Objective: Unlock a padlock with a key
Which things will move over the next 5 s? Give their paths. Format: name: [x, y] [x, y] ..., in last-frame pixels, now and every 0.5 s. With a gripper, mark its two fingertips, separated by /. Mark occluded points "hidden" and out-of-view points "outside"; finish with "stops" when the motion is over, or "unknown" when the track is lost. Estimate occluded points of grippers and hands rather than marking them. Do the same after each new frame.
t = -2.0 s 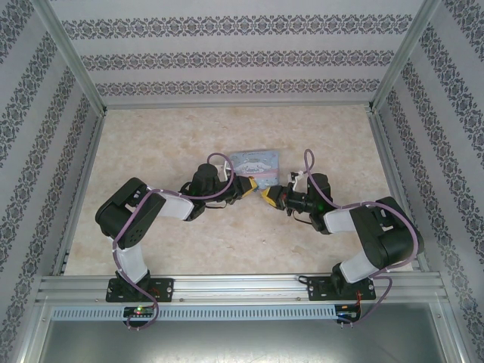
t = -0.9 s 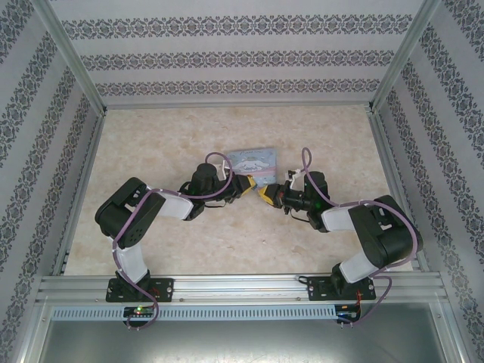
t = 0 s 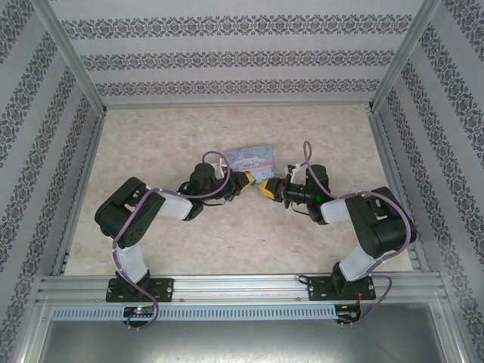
small blue padlock: [255, 183] [255, 181] [256, 180] [256, 179] [255, 185] [255, 186] [255, 188] hidden hidden hidden [250, 196]
small silver key: [259, 188] [259, 186] [260, 185] [260, 185] [258, 192] [258, 193] hidden hidden hidden hidden [253, 203]
robot's left gripper: [254, 180]/[254, 179] [254, 179]/[254, 178] [255, 176]/[255, 175] [255, 178]/[256, 177] [255, 187]/[256, 186] [256, 188]/[256, 187] [258, 189]/[259, 189] [258, 191]/[259, 191] [258, 192]/[259, 191] [257, 191]/[258, 191] [253, 195]/[254, 195]
robot's right gripper: [260, 185]/[260, 185] [259, 183]/[259, 183] [258, 177]/[258, 178] [258, 176]/[259, 181] [267, 186]/[270, 197] [262, 191]/[274, 193] [265, 207]/[275, 202] [258, 200]/[267, 195] [260, 198]/[262, 197] [259, 197]/[268, 193] [262, 191]/[274, 190]

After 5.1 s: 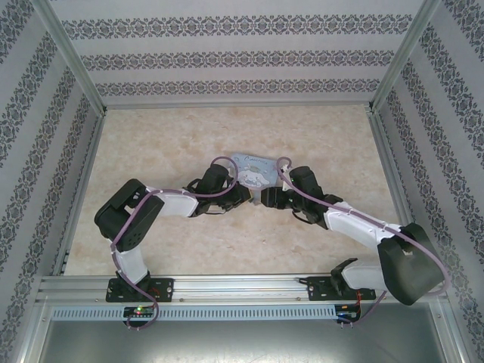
blue cartoon tin box: [253, 174] [251, 174] [249, 170] stops
robot's left gripper: [252, 197]/[253, 196] [242, 204]/[252, 198] [229, 199]/[248, 189] [223, 182]/[243, 172] [217, 177]/[237, 167] [216, 179]/[236, 168] [214, 171]/[236, 162] [211, 173]/[236, 171] [210, 175]/[236, 174] stops
robot's right gripper: [261, 193]/[272, 193] [252, 199]/[263, 199] [254, 188]/[265, 190] [255, 186]/[265, 188] [251, 193]/[260, 194] [251, 192]/[251, 192] stops

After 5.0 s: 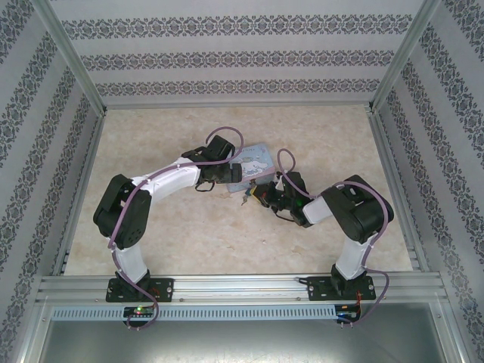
small blue padlock: [250, 191] [255, 185] [261, 179] [267, 178] [255, 195] [231, 216] [224, 220] stops
small silver key: [244, 201] [251, 194] [258, 186] [262, 184] [251, 203] [228, 226] [221, 230] stops
robot's left gripper: [212, 176]/[238, 174] [213, 175]/[238, 174] [215, 176]/[240, 175] [215, 176]/[240, 175] [218, 179]/[243, 177] [217, 172]/[241, 168] [208, 164]/[232, 158] [172, 145]/[201, 141] [133, 148]/[164, 145] [134, 172]/[161, 169] [140, 166]/[166, 164]
robot's right gripper: [252, 190]/[252, 191] [255, 186]/[255, 187] [263, 179]/[263, 180] [270, 176]/[270, 177] [263, 195]/[263, 195] [224, 219]/[225, 219] [232, 211]/[239, 217] [273, 170]/[286, 179] [319, 161]/[345, 172] [335, 163]/[361, 173] [318, 164]/[344, 167]

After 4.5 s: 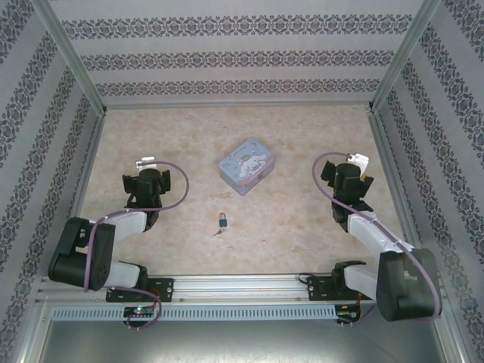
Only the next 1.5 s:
robot's left gripper: [134, 172]/[161, 169] [140, 166]/[166, 164] [147, 167]/[172, 167] [147, 166]/[172, 167]
robot's right gripper: [335, 163]/[361, 173] [319, 163]/[345, 167] [314, 163]/[339, 164] [314, 163]/[339, 164]

